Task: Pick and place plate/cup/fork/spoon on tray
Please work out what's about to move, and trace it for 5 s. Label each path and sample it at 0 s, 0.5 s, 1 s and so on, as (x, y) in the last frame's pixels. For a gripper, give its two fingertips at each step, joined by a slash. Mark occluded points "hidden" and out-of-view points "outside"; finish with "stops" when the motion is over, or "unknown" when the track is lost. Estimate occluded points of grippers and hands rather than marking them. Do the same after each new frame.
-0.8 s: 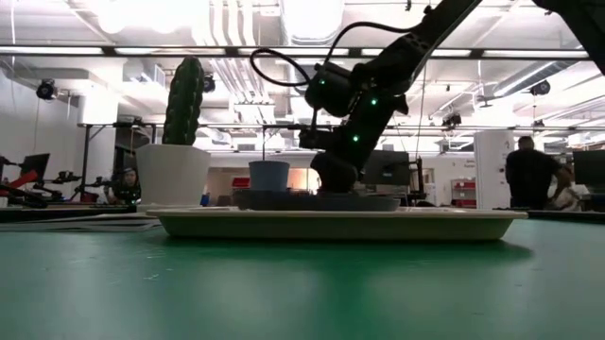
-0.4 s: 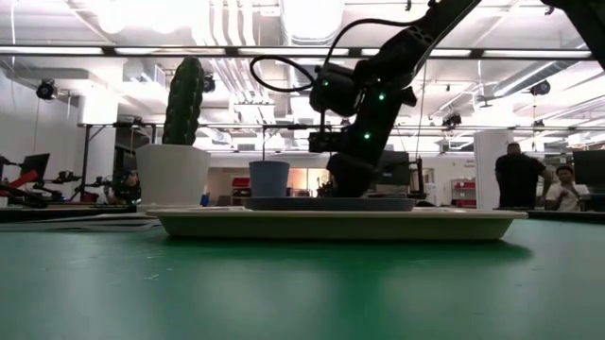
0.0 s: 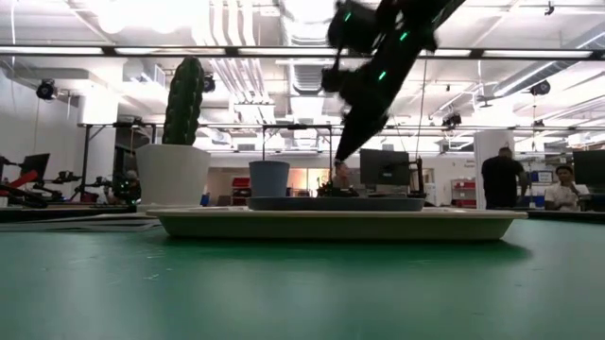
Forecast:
robot's left gripper: outside outside (151, 21)/(151, 21) (116, 15)/(116, 15) (124, 39)/(124, 39) (126, 62)/(126, 62) (127, 75)/(127, 75) (127, 86)/(127, 86) (127, 93)/(127, 93) stops
robot's right gripper: (336, 161)/(336, 161) (398, 80)/(398, 80) (446, 60)/(446, 60) (472, 69)/(472, 69) (489, 65)/(489, 65) (488, 81)/(488, 81) stops

